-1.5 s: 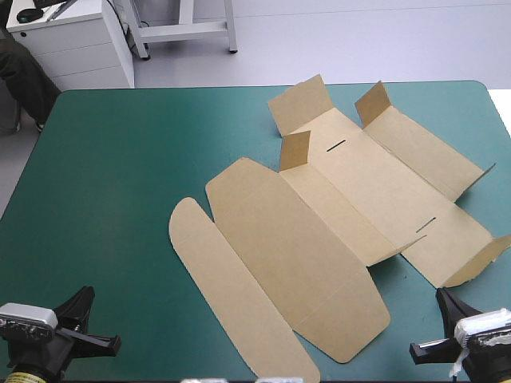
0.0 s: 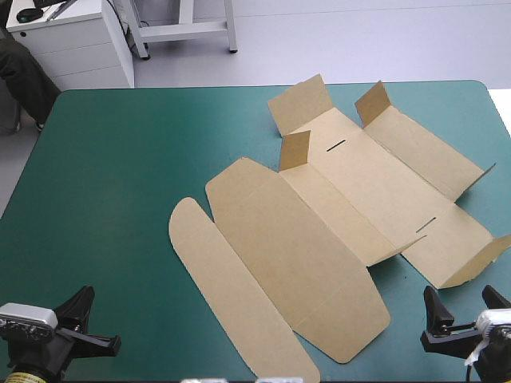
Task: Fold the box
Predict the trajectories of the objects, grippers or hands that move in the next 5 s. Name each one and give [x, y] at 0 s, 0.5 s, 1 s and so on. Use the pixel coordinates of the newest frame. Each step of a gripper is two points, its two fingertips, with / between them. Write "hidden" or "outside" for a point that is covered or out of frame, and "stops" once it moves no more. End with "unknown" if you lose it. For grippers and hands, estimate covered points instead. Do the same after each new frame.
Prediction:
brown cardboard box: [332, 224] [332, 224] [332, 224] [322, 229] [309, 235] [294, 239] [258, 250] [244, 257] stops
right gripper: [428, 287]/[488, 286] [406, 260]/[450, 265] [385, 233]/[411, 244] [381, 223]/[397, 231] [381, 218]/[390, 220] [361, 196]/[365, 195] [302, 179]/[305, 176] [260, 181]/[261, 176] [259, 186]/[260, 173] [270, 193]/[277, 159] [285, 178]/[310, 152]

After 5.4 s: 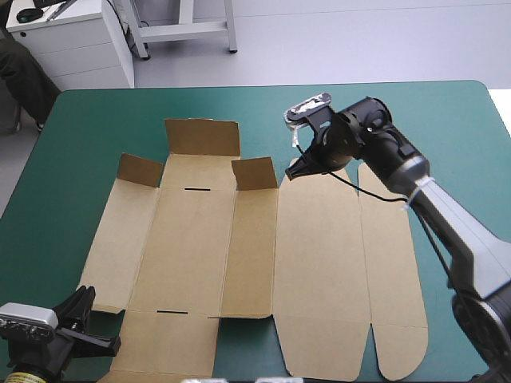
brown cardboard box: [244, 255] [244, 255] [244, 255] [244, 255] [244, 255] [244, 255] [245, 255] [250, 254] [255, 253] [258, 250] [259, 245]
left gripper: [84, 286]/[93, 288] [59, 281]/[110, 287] [2, 229]/[56, 230] [25, 215]/[54, 236] [47, 207]/[56, 244] [65, 230]/[73, 254] [84, 250]/[91, 264] [108, 257]/[113, 268] [131, 264]/[136, 272] [146, 252]/[150, 258] [153, 224]/[157, 230]
right gripper: [297, 171]/[336, 152] [341, 205]/[394, 186] [408, 251]/[466, 241] [411, 263]/[470, 252] [414, 273]/[472, 261] [413, 275]/[471, 262] [411, 277]/[469, 264] [412, 279]/[469, 265] [412, 281]/[469, 267] [412, 283]/[469, 269] [411, 285]/[469, 271]

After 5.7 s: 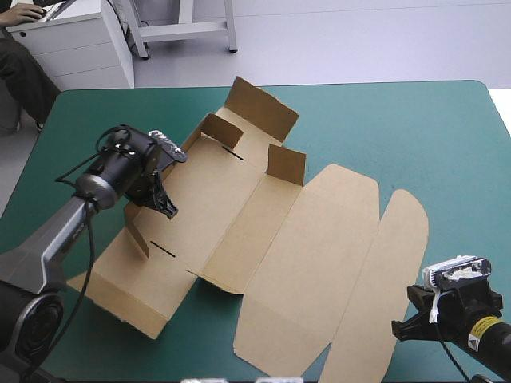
brown cardboard box: [259, 238] [263, 248] [266, 259] [268, 264] stops
left gripper: [164, 182]/[167, 187] [182, 182]/[187, 185] [201, 182]/[206, 183] [210, 184]/[215, 185] [211, 188]/[216, 188] stops
right gripper: [410, 288]/[468, 274] [408, 289]/[466, 275] [406, 290]/[464, 276] [405, 279]/[463, 268] [403, 260]/[462, 252] [400, 225]/[460, 220] [393, 162]/[455, 159] [391, 148]/[454, 146] [384, 169]/[442, 165] [392, 180]/[451, 176] [390, 180]/[450, 178]

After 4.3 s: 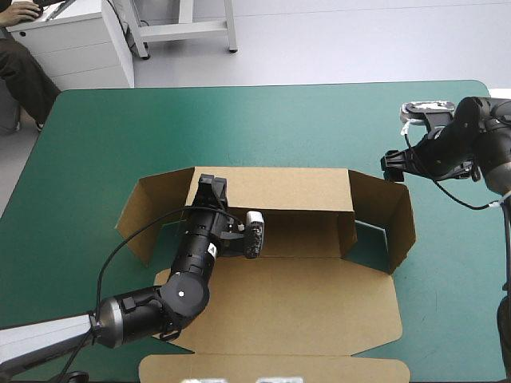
brown cardboard box: [271, 268] [268, 267] [265, 267] [261, 267] stops
right gripper: [393, 180]/[451, 176] [391, 180]/[450, 177] [387, 190]/[445, 189] [371, 219]/[422, 215] [343, 244]/[394, 225] [336, 239]/[387, 223] [332, 237]/[385, 222] [324, 239]/[379, 223] [323, 232]/[377, 220] [332, 222]/[376, 211] [333, 222]/[374, 210]

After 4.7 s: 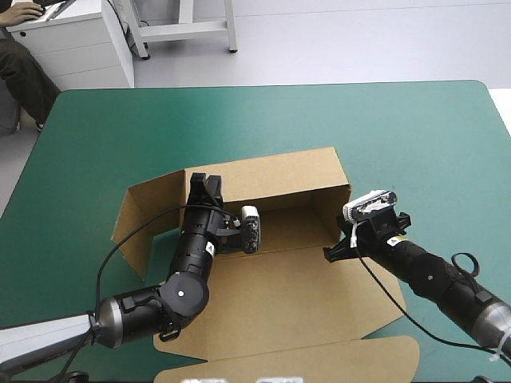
brown cardboard box: [259, 265] [260, 265] [262, 265] [263, 266] [263, 266] [263, 266] [263, 264] [263, 261] [262, 258] [266, 256] [276, 256]
left gripper: [209, 187]/[216, 188] [210, 187]/[217, 188] [211, 188]/[218, 189] [212, 188]/[219, 189] [213, 189]/[219, 189] [213, 189]/[219, 190] [218, 194]/[224, 195] [228, 208]/[235, 208] [239, 221]/[246, 222] [240, 218]/[246, 221] [168, 159]/[172, 163]
right gripper: [337, 217]/[375, 207] [329, 226]/[373, 212] [322, 236]/[371, 218] [317, 240]/[370, 220] [325, 226]/[372, 210] [333, 211]/[374, 200] [335, 199]/[370, 191] [330, 189]/[355, 182] [324, 179]/[341, 174] [326, 174]/[335, 170] [338, 174]/[346, 171]

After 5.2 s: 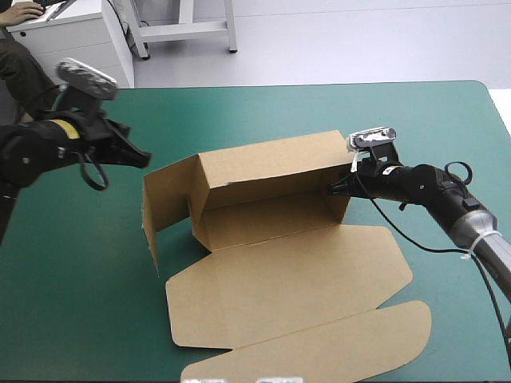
brown cardboard box: [279, 257] [282, 260] [283, 258] [283, 255] [281, 258] [290, 258] [292, 264] stops
left gripper: [125, 128]/[129, 132] [67, 166]/[70, 169] [71, 184]/[73, 187] [78, 201]/[79, 205] stops
right gripper: [343, 173]/[351, 171] [346, 177]/[354, 175] [356, 180]/[364, 179] [366, 184]/[374, 183] [365, 198]/[373, 196] [347, 173]/[357, 170] [339, 179]/[367, 173] [352, 174]/[390, 167] [354, 174]/[399, 168] [340, 186]/[382, 181] [334, 195]/[373, 194]

